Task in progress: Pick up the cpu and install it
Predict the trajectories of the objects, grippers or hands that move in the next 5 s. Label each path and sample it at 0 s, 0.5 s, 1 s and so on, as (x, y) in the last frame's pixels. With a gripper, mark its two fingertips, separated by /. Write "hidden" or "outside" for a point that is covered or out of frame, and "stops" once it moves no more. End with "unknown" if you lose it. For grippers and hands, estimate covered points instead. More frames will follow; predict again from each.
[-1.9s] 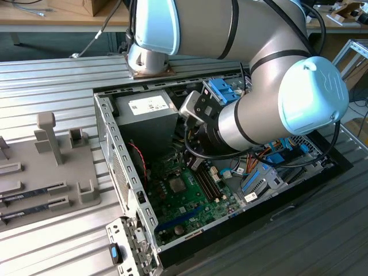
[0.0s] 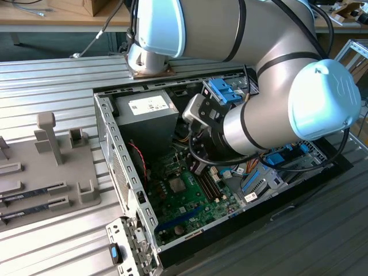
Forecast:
metal CPU socket load plate: (173, 169) (173, 170) (174, 170) (174, 171) (175, 174) (176, 178) (176, 181) (177, 185) stops
thin CPU socket lever: (183, 166) (184, 166) (184, 167) (185, 168) (185, 169) (185, 171) (185, 173) (186, 174) (186, 177) stops
gripper: (187, 154)/(187, 155) (188, 155)/(188, 155) (188, 155)/(188, 156) (188, 156)/(188, 156) (189, 157)/(189, 157) (189, 157)/(189, 157) (189, 158)/(189, 158) (188, 164)/(188, 164) (191, 173)/(191, 174) (192, 182)/(192, 182) (184, 187)/(183, 187)

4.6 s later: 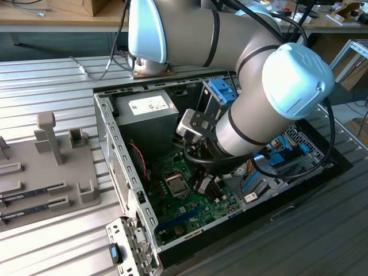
gripper: (192, 183)/(192, 183) (181, 188)/(181, 188) (180, 190)/(180, 191) (180, 194)/(180, 194) (181, 197)/(181, 197) (181, 199)/(181, 200) (180, 201)/(180, 201) (180, 200)/(180, 200) (179, 197)/(178, 197) stops

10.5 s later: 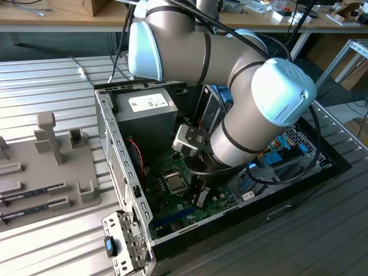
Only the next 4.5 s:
gripper: (189, 197)/(189, 198) (189, 195)/(188, 195) (187, 192)/(187, 192) (186, 191)/(186, 191) (186, 190)/(186, 190) (187, 189)/(186, 189) (187, 187)/(187, 187) stops

